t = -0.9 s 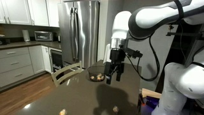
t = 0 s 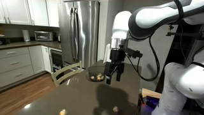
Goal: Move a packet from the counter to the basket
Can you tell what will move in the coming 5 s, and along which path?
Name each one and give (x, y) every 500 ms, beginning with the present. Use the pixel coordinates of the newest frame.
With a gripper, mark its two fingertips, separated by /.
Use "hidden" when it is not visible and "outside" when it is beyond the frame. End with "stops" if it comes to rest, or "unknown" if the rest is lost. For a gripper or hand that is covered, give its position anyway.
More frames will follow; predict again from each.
small wrapped snack packet: (116, 109) (116, 109) (116, 109) (116, 109) (116, 109) (116, 109) (116, 109) (116, 109) (116, 109) (116, 109) (113, 105)
gripper: (118, 81)/(109, 84) (114, 86)/(105, 90) (109, 94)/(99, 101) (111, 93)/(101, 100) (115, 95)/(106, 102) (122, 100)/(113, 107) (121, 102)/(113, 109) (120, 103)/(113, 110) (118, 105)/(112, 112) (117, 108)/(114, 111) (117, 108)/(115, 111)

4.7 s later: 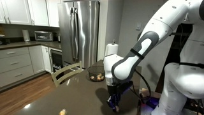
small wrapped snack packet: (117, 109) (111, 103) (106, 96) (100, 85) (94, 73) (95, 67) (96, 64) (96, 63) (96, 62) (96, 66) (96, 75)
gripper: (117, 109)/(115, 111) (116, 107)/(114, 110) (106, 96)/(103, 98) (97, 83)/(94, 84) (95, 74)/(92, 74) (97, 67)/(93, 68) (97, 65)/(94, 65) (97, 64)/(94, 64) (98, 63)/(95, 63) (98, 63)/(94, 63) (100, 62)/(92, 62)

